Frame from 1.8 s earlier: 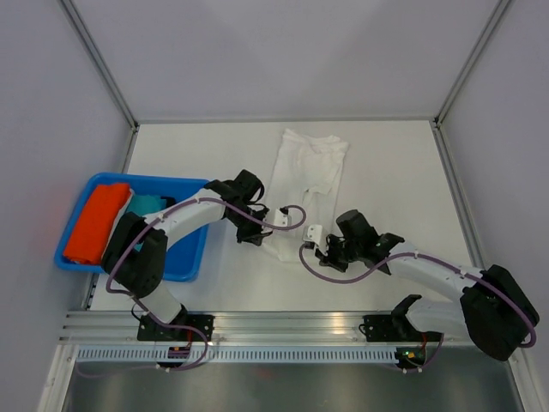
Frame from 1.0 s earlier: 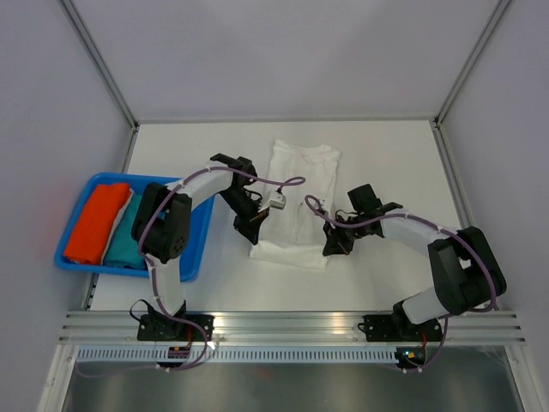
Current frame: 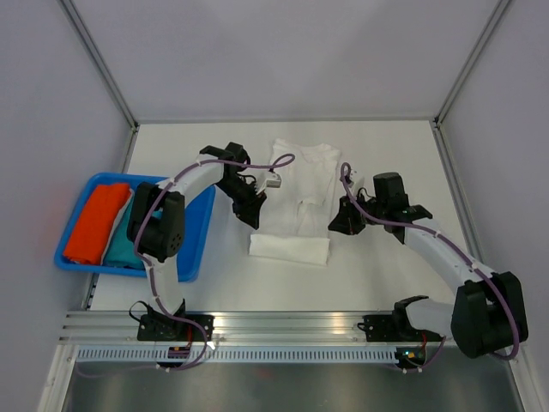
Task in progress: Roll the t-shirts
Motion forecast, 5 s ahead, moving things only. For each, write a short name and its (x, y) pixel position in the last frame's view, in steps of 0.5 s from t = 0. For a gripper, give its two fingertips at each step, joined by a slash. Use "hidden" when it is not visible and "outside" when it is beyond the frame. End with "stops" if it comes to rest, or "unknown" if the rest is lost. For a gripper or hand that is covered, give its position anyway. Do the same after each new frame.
robot's left gripper: (258, 225)/(258, 228) (258, 233)/(259, 242) (263, 234)/(262, 248) (262, 246)/(261, 252) (261, 250)/(261, 250) (264, 242)/(264, 242) (262, 238)/(262, 238) stops
robot's right gripper: (328, 227)/(329, 226) (316, 241)/(332, 233) (309, 252)/(322, 244) (312, 260)/(325, 255) (316, 260)/(316, 259) (321, 265)/(321, 265) (324, 254)/(331, 254) (318, 244)/(318, 244) (315, 234)/(325, 230) (302, 242)/(302, 242) (316, 243)/(316, 243)

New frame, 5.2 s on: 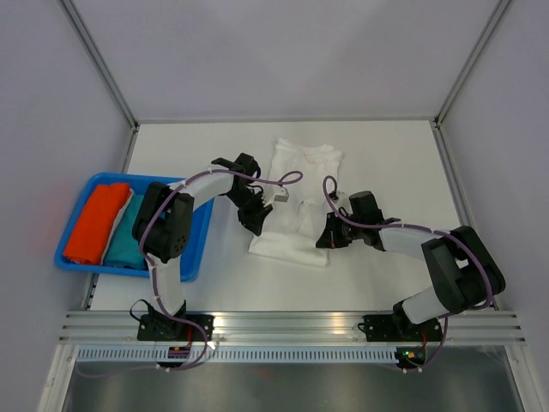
white t-shirt: (298, 203) (298, 203) (299, 203) (299, 203) (297, 205) (293, 208) (290, 211) (286, 214) (285, 212) stops
robot's left gripper: (260, 233)/(260, 234) (262, 207)/(264, 216) (263, 242)/(259, 261) (261, 244)/(260, 248) (264, 236)/(264, 236) (261, 246)/(261, 246) (258, 247)/(258, 247) (248, 255)/(248, 255) (249, 236)/(249, 236) (249, 231)/(249, 232) (248, 229)/(249, 231)
robot's right gripper: (316, 245)/(316, 245) (317, 245)/(317, 245) (317, 245)/(317, 245) (317, 245)/(317, 245) (312, 241)/(320, 229) (315, 269)/(322, 249) (317, 265)/(317, 265) (310, 267)/(310, 267) (311, 249)/(311, 249) (315, 235)/(319, 231) (290, 241)/(290, 241)

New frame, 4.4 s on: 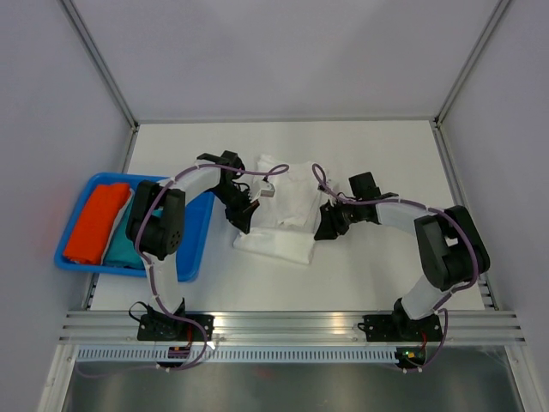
robot's left gripper: (248, 232)/(249, 232) (248, 230)/(249, 231) (243, 214)/(244, 216) (244, 191)/(248, 201) (249, 235)/(245, 255) (250, 232)/(250, 233) (251, 232)/(251, 232) (246, 237)/(246, 237) (242, 243)/(242, 243) (239, 250)/(239, 258) (244, 245)/(244, 245)
robot's right gripper: (315, 238)/(319, 233) (291, 242)/(291, 242) (293, 243)/(293, 243) (293, 242)/(293, 242) (295, 239)/(295, 239) (295, 238)/(295, 238) (297, 242)/(302, 232) (298, 263)/(303, 248) (295, 257)/(295, 257) (303, 253)/(303, 253) (308, 256)/(308, 256)

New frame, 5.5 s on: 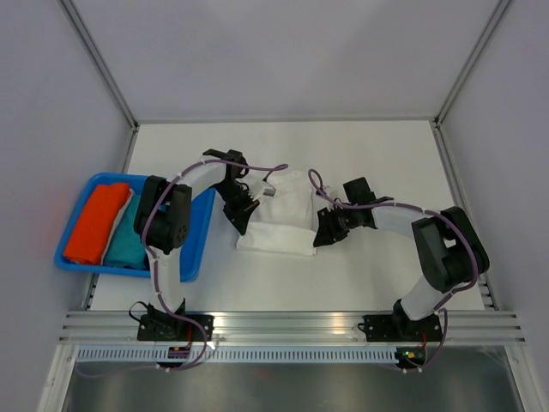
white t-shirt: (280, 214) (276, 212) (275, 212) (274, 209) (271, 205) (271, 205) (273, 205) (271, 203) (267, 204) (265, 208) (271, 234)
robot's left gripper: (244, 233)/(244, 233) (241, 233)/(241, 233) (239, 232)/(240, 234) (235, 204)/(237, 207) (248, 221)/(247, 241) (243, 222)/(241, 244) (243, 233)/(243, 233) (242, 229)/(242, 229) (243, 231)/(243, 231) (242, 233)/(242, 233) (240, 248)/(240, 248)
robot's right gripper: (314, 244)/(318, 242) (310, 229)/(318, 223) (301, 236)/(303, 235) (302, 234)/(302, 234) (300, 230)/(300, 230) (299, 231)/(299, 231) (299, 227)/(307, 228) (309, 222)/(326, 207) (299, 253)/(306, 228) (301, 231)/(301, 231) (301, 263)/(301, 263)

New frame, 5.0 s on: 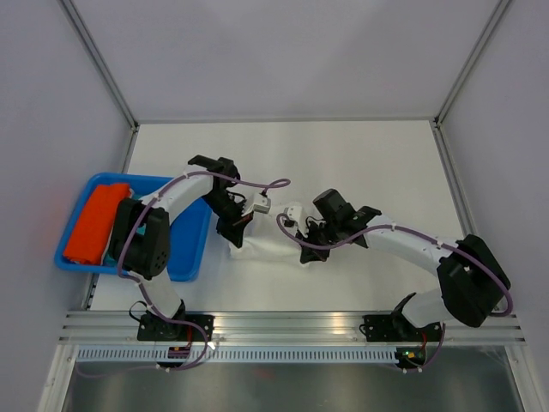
white t-shirt: (271, 233) (269, 237) (269, 234) (269, 236) (273, 236) (276, 232) (277, 230) (277, 229) (278, 228) (279, 224) (279, 223)
robot's left gripper: (241, 246)/(241, 246) (237, 246)/(237, 246) (236, 242)/(236, 242) (236, 243)/(236, 243) (240, 238)/(240, 238) (244, 231)/(244, 231) (242, 200)/(246, 210) (243, 235)/(240, 252) (243, 241)/(243, 241) stops
robot's right gripper: (301, 259)/(301, 259) (300, 249)/(305, 242) (295, 253)/(301, 244) (294, 250)/(294, 250) (301, 251)/(301, 251) (304, 246)/(304, 246) (305, 245)/(305, 245) (304, 246)/(304, 246) (304, 245)/(310, 245) (314, 227)/(324, 220) (301, 253)/(309, 231)

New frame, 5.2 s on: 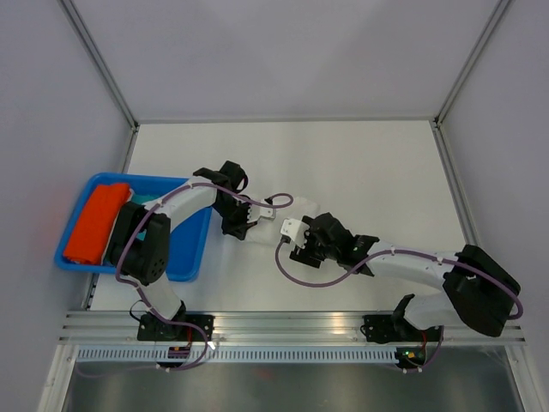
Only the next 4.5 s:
white t-shirt: (279, 223) (273, 234) (273, 242) (278, 246) (278, 253) (280, 246) (280, 244) stops
robot's left gripper: (244, 238)/(244, 238) (240, 239)/(240, 239) (237, 234)/(235, 245) (246, 239)/(246, 240) (246, 244)/(246, 244) (250, 236)/(250, 236) (250, 234)/(250, 234) (247, 220)/(254, 227) (270, 200)/(266, 228) (285, 233)/(276, 258)
robot's right gripper: (302, 253)/(309, 232) (303, 238)/(304, 237) (304, 260)/(305, 259) (307, 258)/(307, 257) (310, 263)/(310, 263) (314, 250)/(322, 251) (312, 238)/(317, 239) stops

